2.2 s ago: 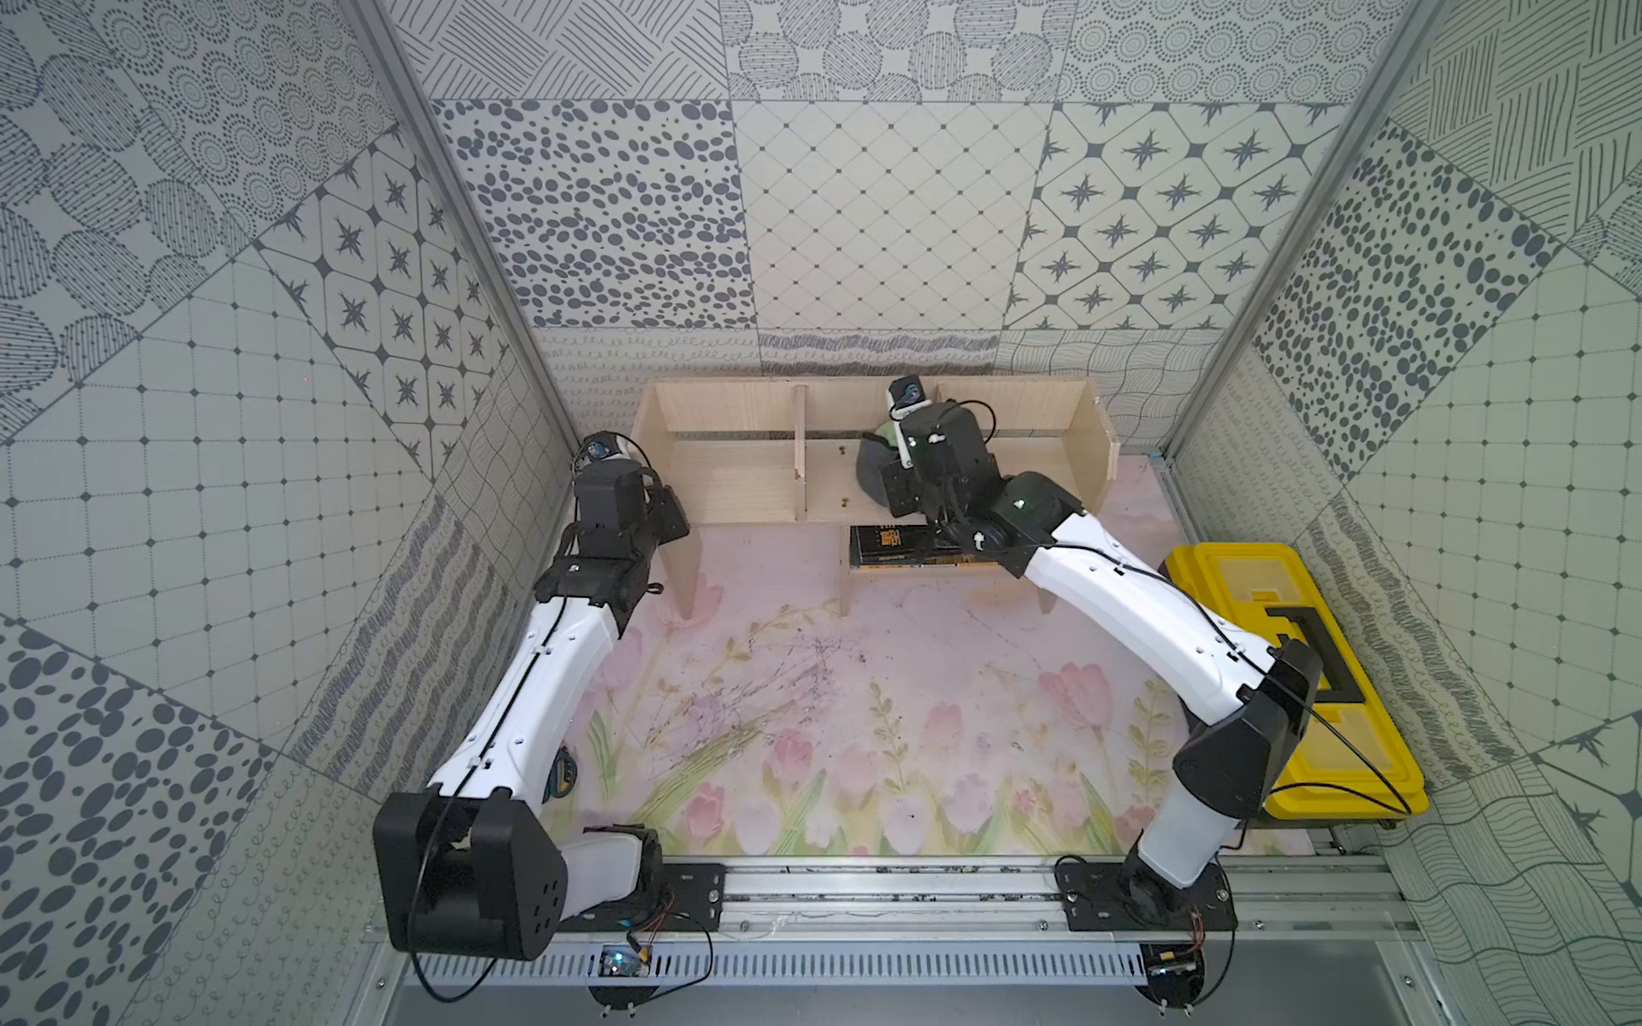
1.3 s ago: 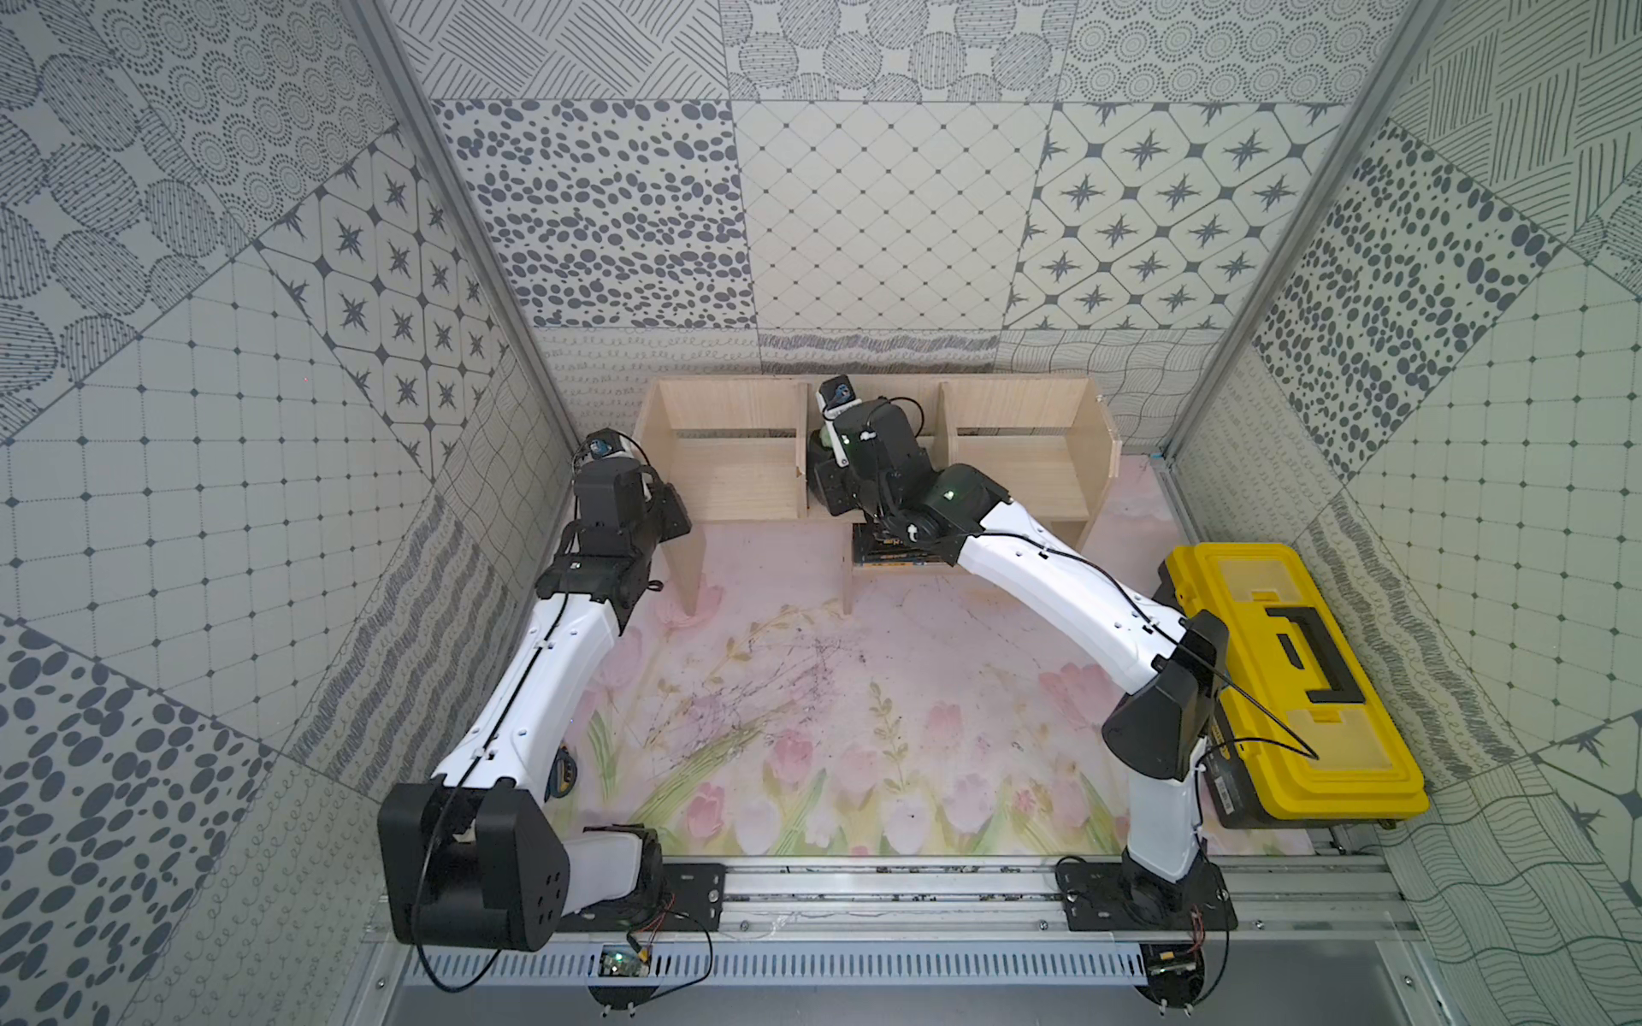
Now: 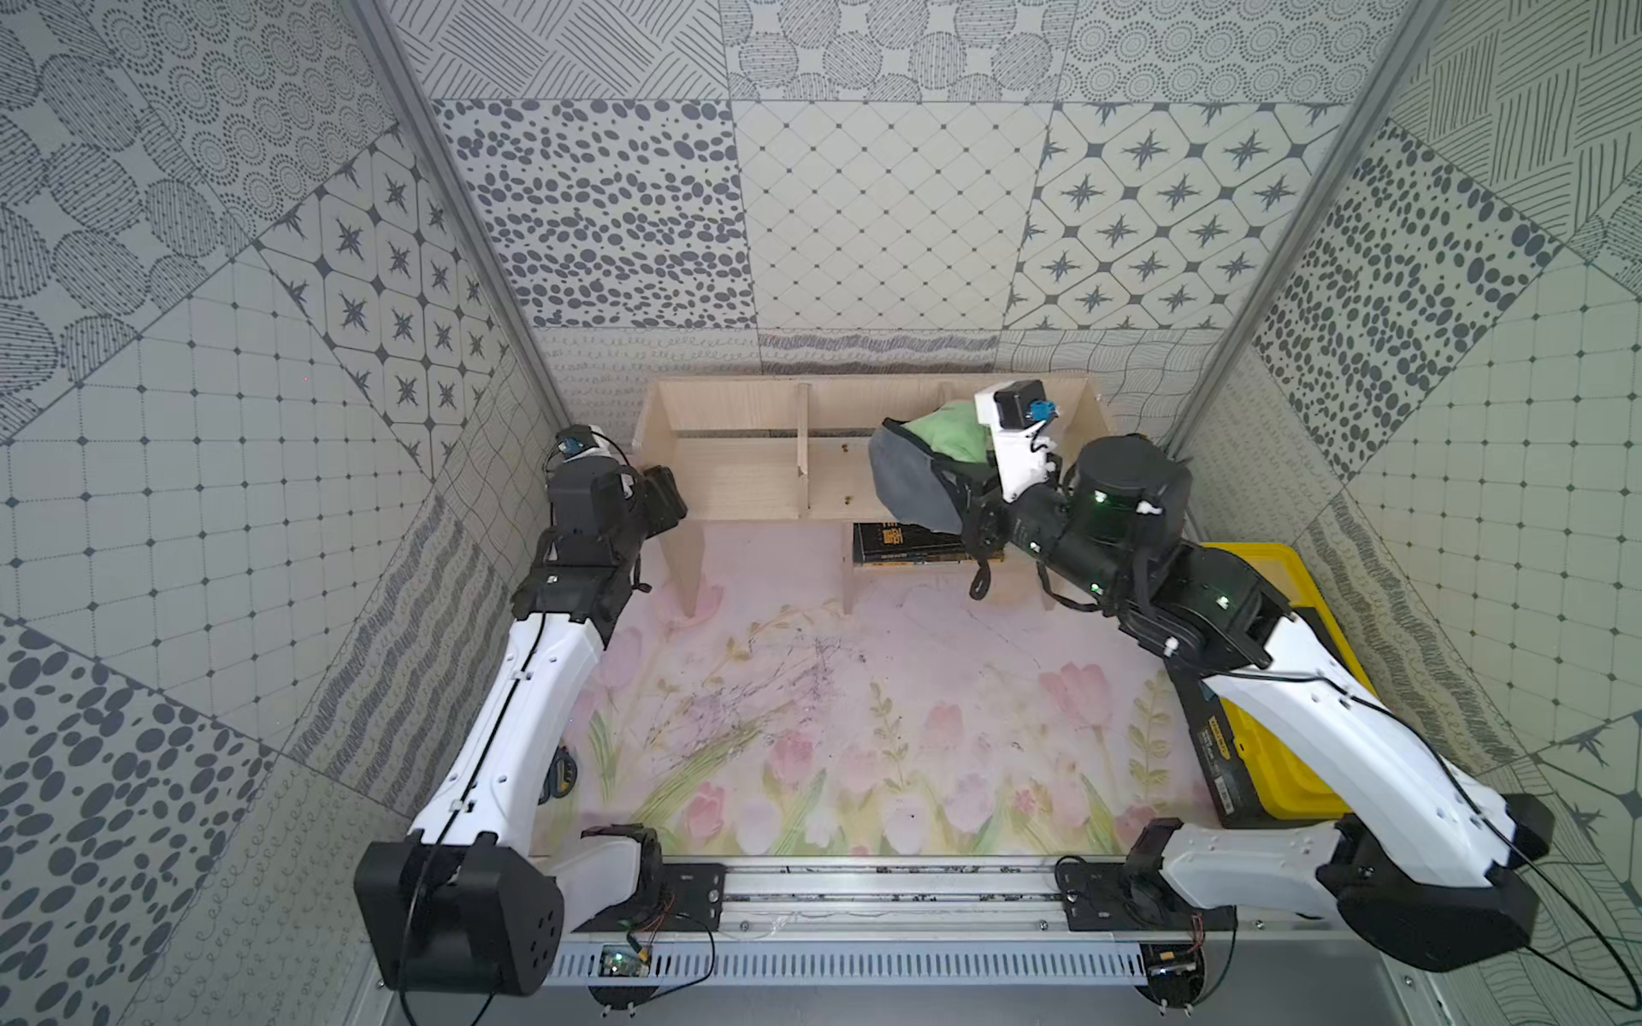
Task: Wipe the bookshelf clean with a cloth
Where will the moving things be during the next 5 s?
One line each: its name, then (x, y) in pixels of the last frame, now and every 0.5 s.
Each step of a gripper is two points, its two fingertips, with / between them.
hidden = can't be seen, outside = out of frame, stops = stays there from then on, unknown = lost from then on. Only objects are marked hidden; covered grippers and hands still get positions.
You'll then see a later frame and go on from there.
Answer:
green and grey cloth: (929, 467) (888, 549) (854, 566) (849, 586) (854, 585) (865, 580) (731, 441) (734, 441) (740, 448) (756, 450) (757, 443)
robot's left gripper: (621, 491)/(668, 471) (725, 521)/(778, 536) (852, 596)/(888, 646) (802, 569)/(860, 628) (831, 571)/(873, 624) (855, 596)/(859, 602) (725, 462)/(732, 464) (722, 463)/(731, 464) (690, 460)/(753, 462) (745, 476)/(750, 476) (769, 421)/(775, 421)
robot's right gripper: (934, 461)/(945, 456) (892, 545)/(897, 539) (843, 573)/(845, 567) (851, 578)/(853, 573) (844, 594)/(846, 588) (852, 578)/(859, 562) (1063, 419)/(1124, 438) (1094, 439)/(1124, 444) (1096, 449)/(1109, 450) stops

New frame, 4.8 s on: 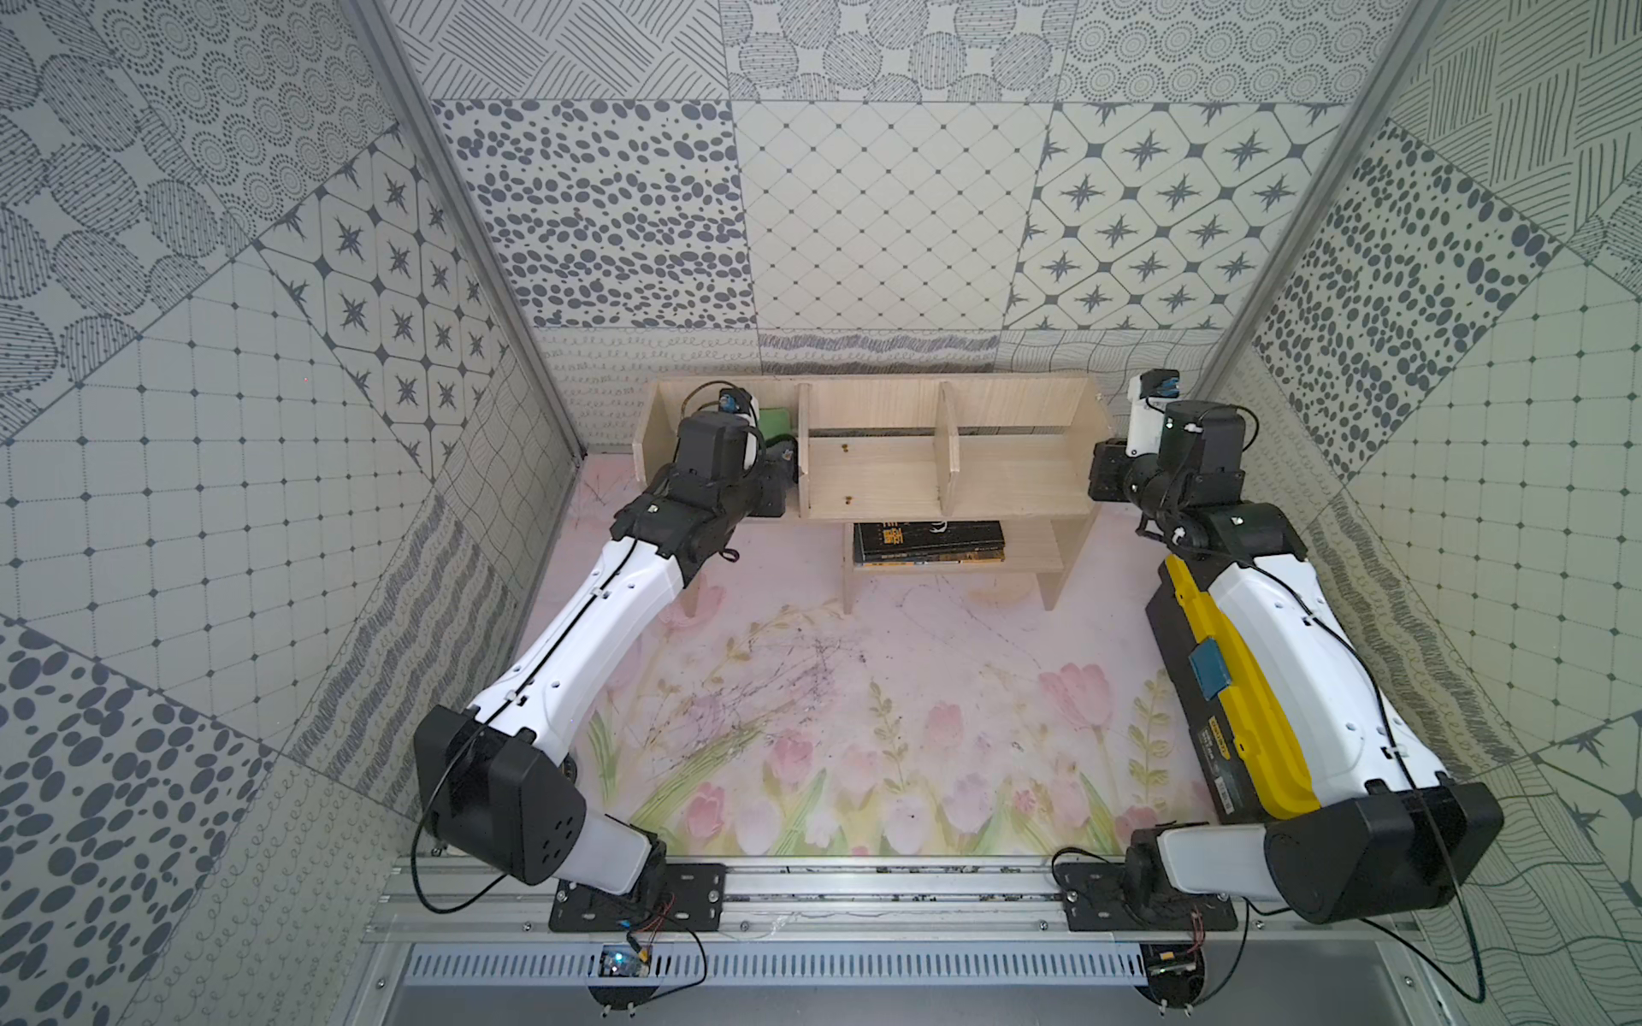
green and grey cloth: (770, 449) (739, 434) (722, 451) (748, 420) (723, 433) (729, 469) (723, 478) (726, 481) (747, 464) (759, 410) (726, 447)
robot's left gripper: (766, 466)/(771, 466) (727, 398)/(733, 398) (703, 481)/(709, 480) (746, 430)/(752, 429) (702, 428)/(707, 428) (704, 495)/(735, 490) (678, 479)/(734, 467) (686, 473)/(738, 461) (748, 476)/(754, 475) (752, 404)/(760, 402) (713, 459)/(721, 457)

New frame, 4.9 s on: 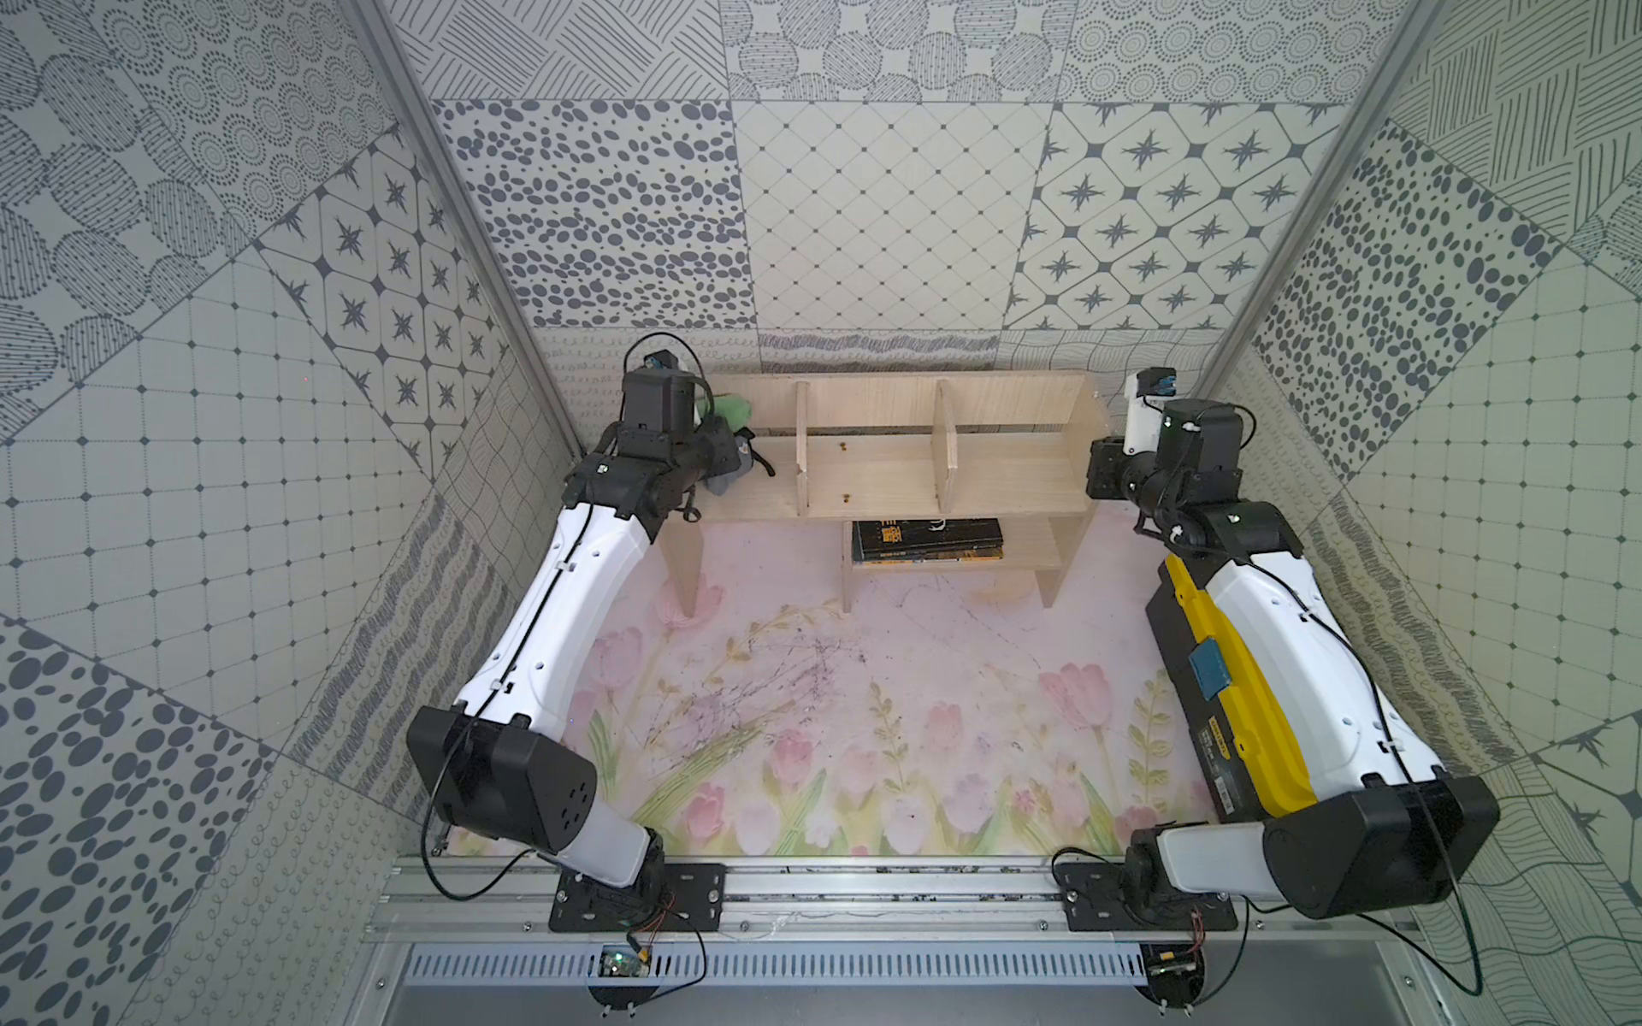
green and grey cloth: (723, 441) (734, 472) (755, 412) (740, 399) (717, 397) (693, 395) (754, 388) (780, 421) (716, 448) (673, 427) (753, 395)
robot's left gripper: (710, 436)/(718, 434) (727, 479)/(735, 477) (758, 404)/(766, 402) (720, 431)/(728, 429) (728, 473)/(736, 471) (675, 391)/(684, 389) (765, 381)/(772, 379) (782, 413)/(790, 413) (728, 467)/(737, 468) (634, 433)/(643, 431) (744, 387)/(752, 385)

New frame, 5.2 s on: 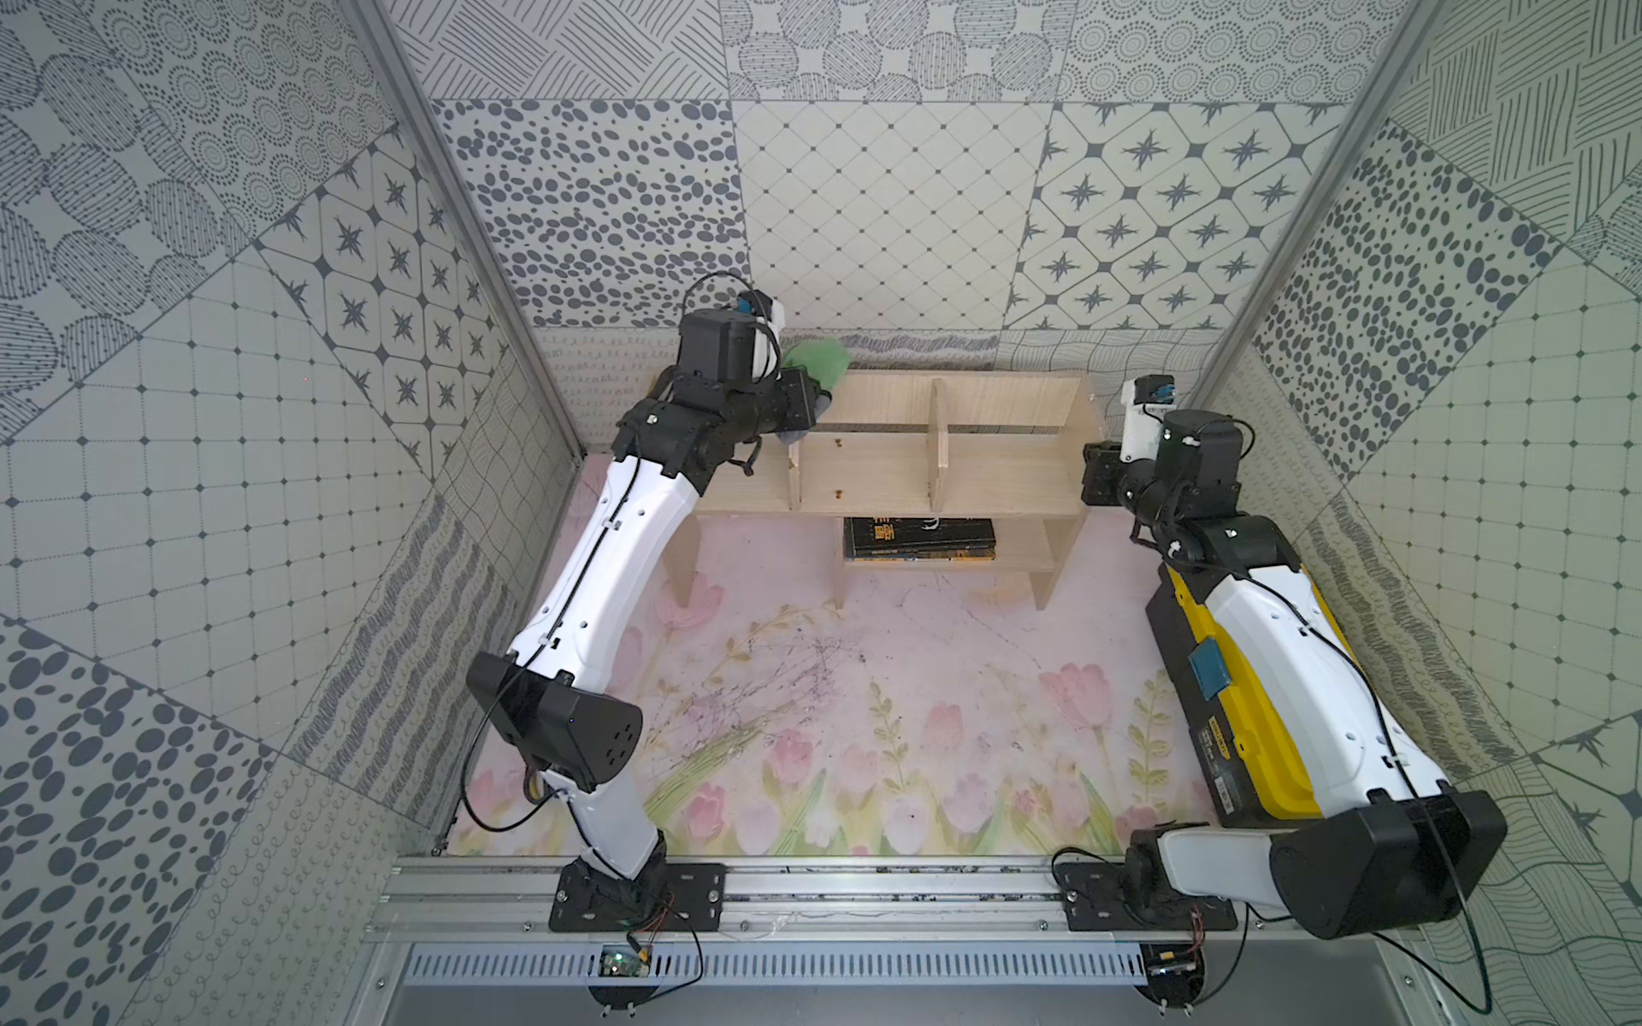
green and grey cloth: (808, 385) (919, 399) (916, 408) (883, 417) (859, 413) (723, 408) (730, 423) (748, 414) (757, 391) (816, 389) (809, 477)
wooden bookshelf: (867, 467) (867, 467) (830, 470) (775, 475) (752, 475) (752, 475) (778, 498) (830, 481) (868, 464) stops
flat black and orange box: (919, 536) (919, 536) (880, 543) (823, 552) (795, 554) (795, 554) (838, 568) (884, 551) (919, 536) stops
robot's left gripper: (811, 387)/(819, 386) (932, 399)/(939, 402) (916, 405)/(924, 407) (890, 424)/(895, 426) (850, 408)/(857, 409) (718, 408)/(727, 406) (721, 432)/(730, 430) (743, 413)/(751, 411) (749, 379)/(756, 377) (827, 396)/(834, 395) (795, 464)/(802, 467)
robot's right gripper: (1081, 450)/(1094, 450) (1080, 450)/(1092, 451) (1055, 462)/(1100, 465) (882, 483)/(933, 453) (910, 442)/(977, 423) (935, 469)/(964, 468) (997, 447)/(1009, 447) (1071, 432)/(1083, 433) (1095, 426)/(1106, 428) (1088, 420)/(1099, 421) (1075, 432)/(1146, 444)

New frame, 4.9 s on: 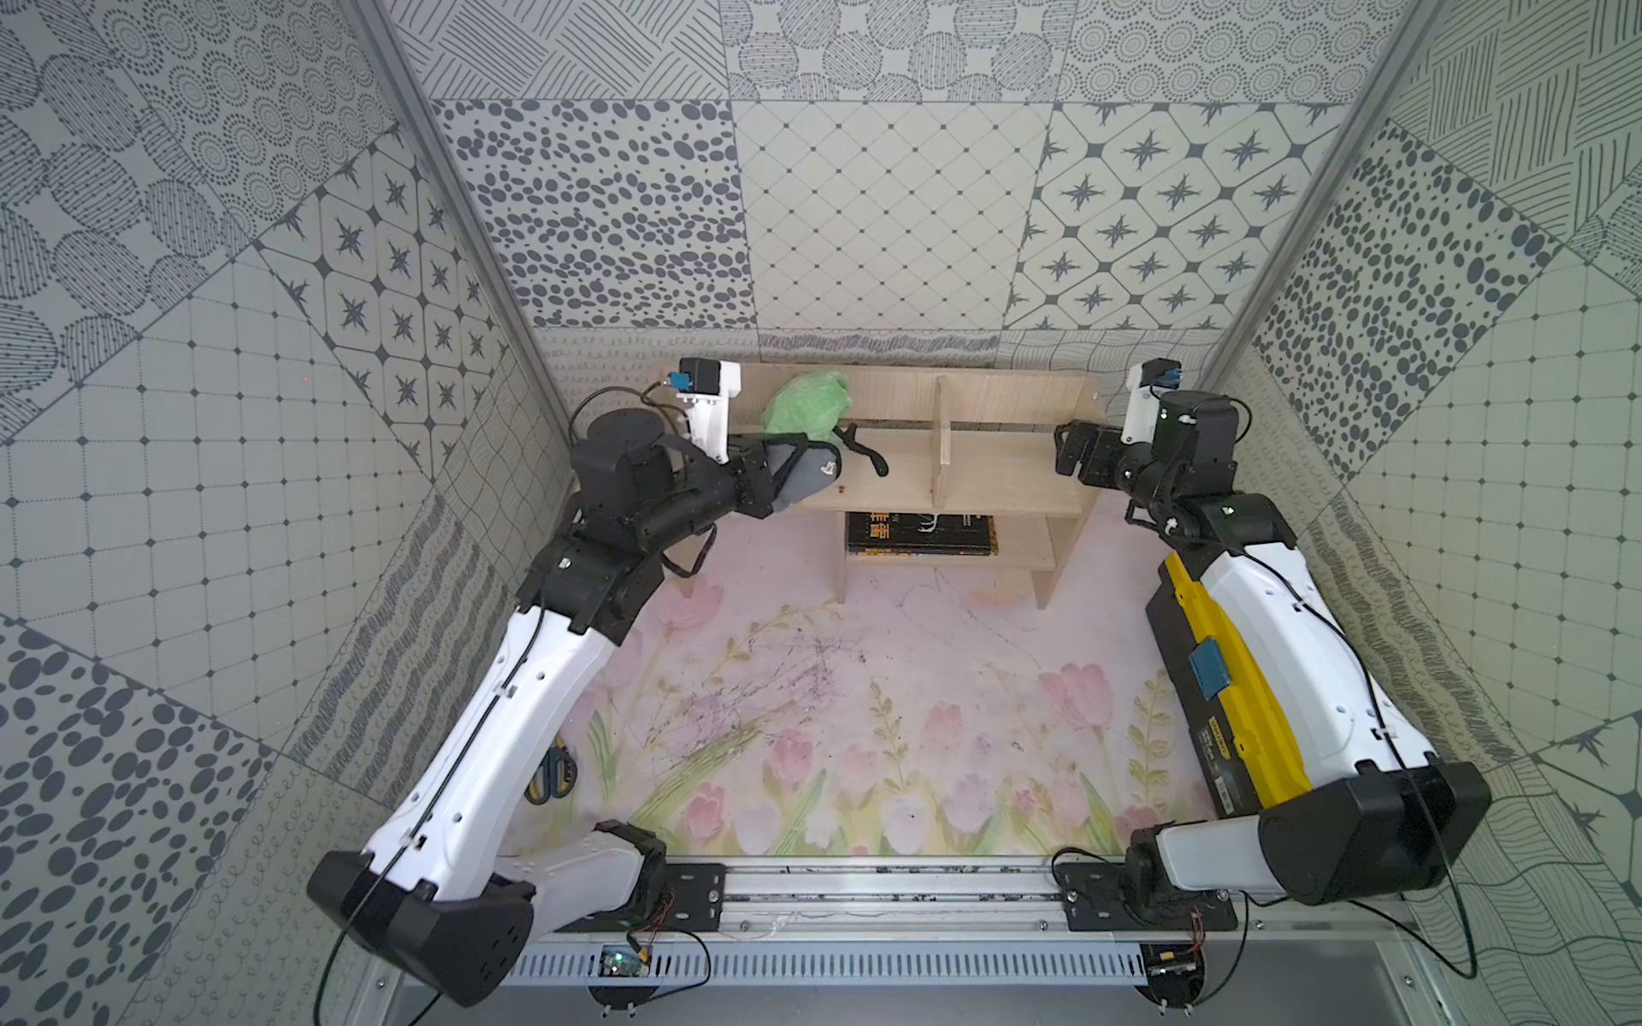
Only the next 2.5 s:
green and grey cloth: (806, 436) (820, 639) (826, 721) stops
robot's left gripper: (799, 437)/(806, 439) (813, 641)/(846, 649) (731, 591)/(797, 594) (638, 621)/(700, 610) (657, 617)/(716, 610) (658, 603)/(717, 597)
robot's right gripper: (1061, 429)/(1128, 440) (1027, 557)/(1099, 556) (1056, 627)/(1126, 640) (1122, 620)/(1189, 646) (1046, 582)/(1105, 583) (1045, 582)/(1104, 581)

